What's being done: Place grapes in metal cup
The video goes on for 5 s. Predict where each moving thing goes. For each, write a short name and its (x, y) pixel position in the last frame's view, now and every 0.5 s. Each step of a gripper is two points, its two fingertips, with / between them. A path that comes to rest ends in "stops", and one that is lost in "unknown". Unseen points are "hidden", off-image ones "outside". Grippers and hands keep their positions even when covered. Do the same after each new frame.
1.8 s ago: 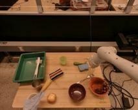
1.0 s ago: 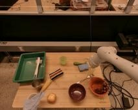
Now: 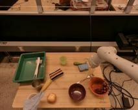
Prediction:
robot's right gripper: (87, 73)/(83, 60) (87, 73)/(83, 60) (92, 75)/(81, 64) (100, 77)/(86, 68) (101, 79)/(87, 71) (114, 83)/(98, 75) (119, 90)/(103, 81) (117, 91)/(101, 83) (114, 93)/(101, 86) (108, 89)/(104, 87) (105, 86)/(104, 86)

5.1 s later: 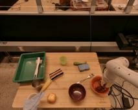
bunch of red grapes: (102, 87) (91, 80) (81, 74) (69, 69) (52, 71) (45, 72) (43, 73) (34, 76) (32, 79) (32, 80) (32, 81)
robot's right gripper: (104, 85)/(103, 85) (100, 75)/(99, 74) (87, 67)/(86, 66) (71, 67)/(70, 67) (54, 68)/(53, 68) (46, 69)/(45, 69) (45, 70)/(44, 70) (34, 72)/(33, 72) (31, 76)/(30, 75) (31, 77)/(30, 77) (31, 78)/(30, 78)

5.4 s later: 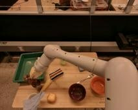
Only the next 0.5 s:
robot's right gripper: (32, 78)/(30, 77) (36, 78)/(26, 78)

